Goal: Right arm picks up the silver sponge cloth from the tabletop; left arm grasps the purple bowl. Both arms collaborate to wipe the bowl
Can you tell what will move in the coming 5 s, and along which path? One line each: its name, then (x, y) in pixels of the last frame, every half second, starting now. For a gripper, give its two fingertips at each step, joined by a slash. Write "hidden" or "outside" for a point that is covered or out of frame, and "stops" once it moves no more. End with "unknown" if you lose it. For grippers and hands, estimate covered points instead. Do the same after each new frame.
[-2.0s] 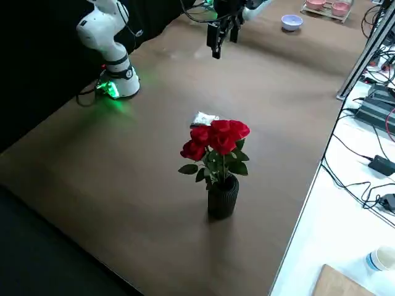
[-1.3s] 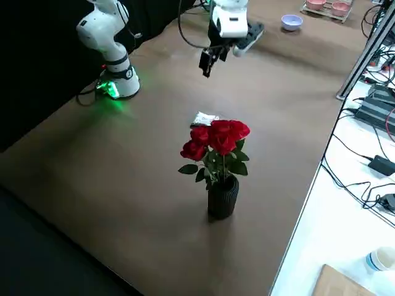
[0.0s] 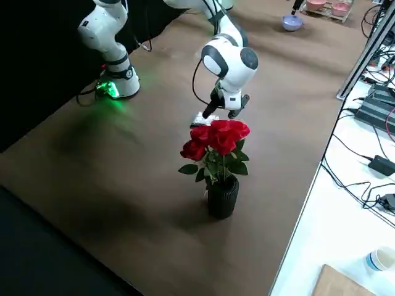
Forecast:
silver sponge cloth: (204, 121) (204, 121) (204, 121) (204, 121) (209, 116) (223, 103) (236, 90) (243, 80) (246, 71) (249, 62) (248, 63)
purple bowl: (292, 23) (292, 23) (292, 23) (291, 23) (290, 24) hidden hidden hidden hidden (252, 68) (252, 68)
left gripper: (205, 117)/(218, 105) (204, 120)/(215, 109) (203, 122)/(212, 114) (203, 123)/(210, 118) (209, 117)/(213, 114) (222, 103)/(225, 101) (234, 89)/(238, 87) (242, 79)/(245, 76) (245, 70)/(248, 68) (249, 62)/(252, 60) (247, 64)/(250, 62)
right gripper: (293, 15)/(304, 10) (292, 17)/(302, 12) (292, 19)/(299, 14) (292, 21)/(296, 17) (289, 23)/(291, 21) (282, 28)/(284, 26) (274, 33)/(277, 31) (268, 42)/(271, 39) (263, 52)/(265, 50) (258, 63)/(260, 61) (258, 64)/(260, 62)

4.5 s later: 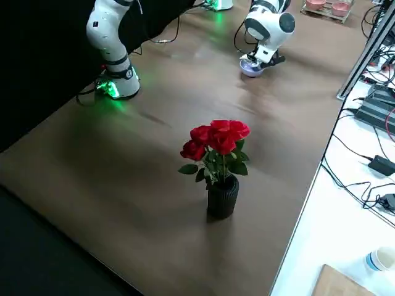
silver sponge cloth: (249, 61) (248, 63) (247, 64) (247, 64) (247, 64) (247, 64) (248, 65) (247, 63) (244, 67) (234, 88) (224, 109)
purple bowl: (252, 68) (252, 68) (252, 68) (252, 68) (252, 68) (252, 68) (252, 68) (253, 68) (258, 65) (271, 52) (284, 40)
left gripper: (249, 61)/(252, 59) (247, 64)/(250, 62) (245, 67)/(248, 64) (244, 67)/(247, 64) (244, 67)/(247, 64) (243, 67)/(246, 64) (244, 67)/(247, 65) (244, 66)/(248, 64) (243, 71)/(246, 68) (233, 91)/(237, 89) (224, 112)/(228, 109)
right gripper: (257, 64)/(260, 62) (258, 64)/(260, 62) (258, 64)/(260, 62) (258, 64)/(260, 62) (258, 64)/(260, 62) (258, 64)/(260, 62) (258, 64)/(260, 62) (259, 64)/(261, 63) (263, 61)/(265, 59) (274, 49)/(277, 47) (286, 36)/(289, 34)

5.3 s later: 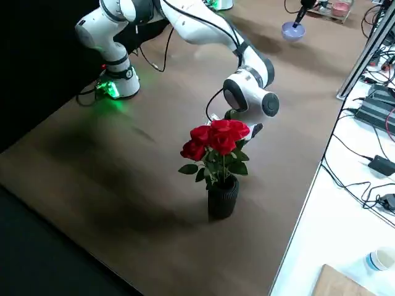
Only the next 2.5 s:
purple bowl: (293, 31) (297, 28) stops
left gripper: (218, 126)/(222, 123) (222, 126)/(232, 116) (226, 120)/(241, 105) (220, 74)/(235, 57) (213, 34)/(228, 15) (204, 36)/(218, 19)
right gripper: (294, 27)/(297, 25) (298, 24)/(301, 22) (302, 22)/(304, 20) outside outside outside

